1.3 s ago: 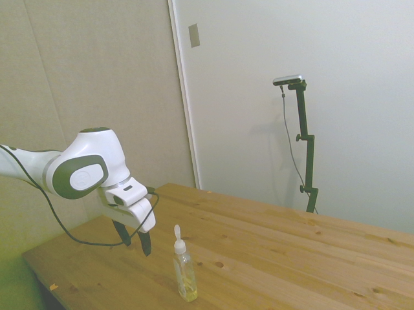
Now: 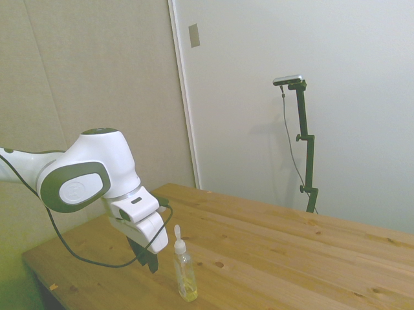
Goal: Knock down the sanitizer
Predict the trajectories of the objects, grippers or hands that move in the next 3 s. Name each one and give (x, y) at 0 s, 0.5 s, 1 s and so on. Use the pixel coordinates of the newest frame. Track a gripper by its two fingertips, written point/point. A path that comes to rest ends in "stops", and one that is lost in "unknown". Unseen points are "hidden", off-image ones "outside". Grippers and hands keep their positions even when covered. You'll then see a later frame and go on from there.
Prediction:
clear sanitizer pump bottle: (184, 270) (197, 269) (210, 267) (215, 266) stops
gripper: (155, 268)/(143, 259) (161, 269)/(158, 266) (188, 256)/(188, 256) (216, 245)/(216, 245) (222, 245)/(222, 245) (205, 248)/(201, 245) (181, 259)/(171, 251)

